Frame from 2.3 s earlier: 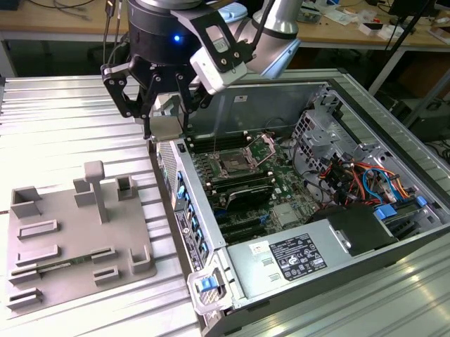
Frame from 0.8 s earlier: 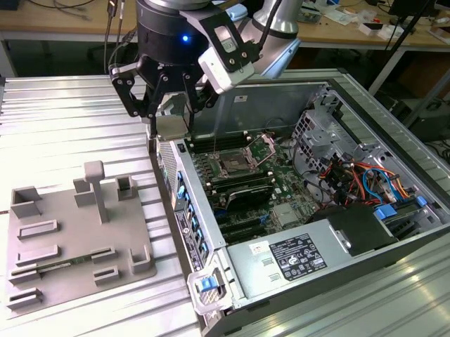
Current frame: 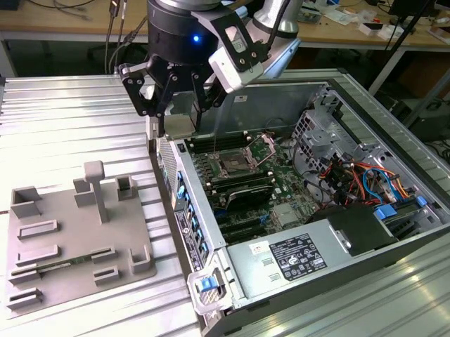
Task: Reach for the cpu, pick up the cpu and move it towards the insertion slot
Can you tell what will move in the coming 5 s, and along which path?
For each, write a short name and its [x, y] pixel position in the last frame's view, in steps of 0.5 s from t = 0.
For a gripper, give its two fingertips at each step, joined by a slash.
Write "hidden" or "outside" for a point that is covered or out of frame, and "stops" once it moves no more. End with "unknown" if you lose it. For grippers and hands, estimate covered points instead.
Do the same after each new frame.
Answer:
square silver CPU: [179, 126] [180, 126] [181, 126] [182, 126] [183, 126] [184, 126] [186, 126] [189, 125] [195, 125] [199, 125] [201, 124]
gripper: [193, 131]/[163, 136] [194, 131]/[164, 135] [194, 131]/[165, 135] [195, 131]/[165, 135] [195, 131]/[166, 135] [196, 131]/[166, 135] [198, 131]/[169, 135] [201, 130]/[173, 135] [208, 130]/[179, 134] [211, 129]/[183, 134] [213, 129]/[185, 133]

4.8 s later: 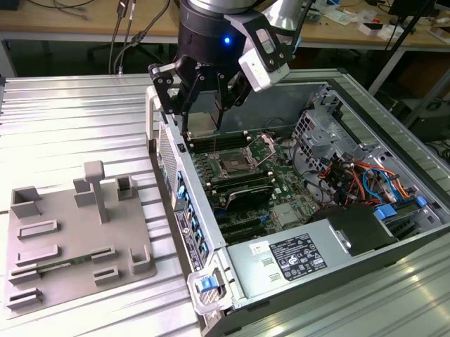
square silver CPU: [201, 124] [202, 124] [203, 124] [204, 124] [206, 124] [207, 124] [208, 124] stops
gripper: [213, 129]/[185, 133] [214, 129]/[186, 133] [215, 129]/[187, 133] [216, 129]/[189, 133] [217, 129]/[190, 133] [218, 129]/[191, 133] [219, 128]/[192, 133] stops

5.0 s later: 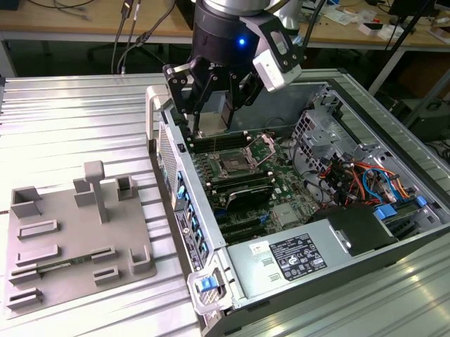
square silver CPU: [212, 124] [213, 124] [214, 124] [217, 124] [220, 124] [222, 123] [224, 123] [226, 123] [227, 123] [229, 123] [232, 123]
gripper: [222, 128]/[195, 133] [223, 128]/[196, 133] [225, 128]/[198, 132] [228, 128]/[201, 132] [230, 128]/[204, 132] [232, 127]/[206, 132] [234, 127]/[208, 131] [236, 127]/[209, 131] [237, 127]/[211, 131] stops

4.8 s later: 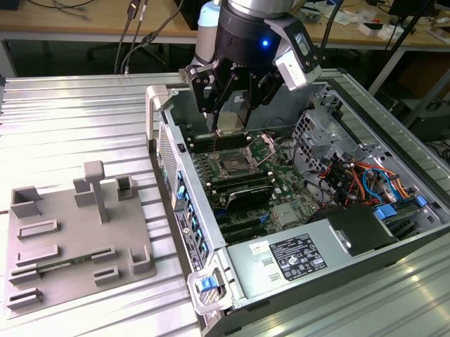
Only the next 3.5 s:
square silver CPU: [229, 123] [236, 122] [242, 120] [246, 116] [251, 112] [252, 110] [253, 107] [254, 104]
gripper: [239, 127]/[213, 131] [245, 126]/[220, 130] [256, 123]/[232, 127] [260, 119]/[237, 122] [259, 115]/[236, 118] [262, 113]/[240, 115] [267, 111]/[245, 113] [264, 108]/[242, 111]

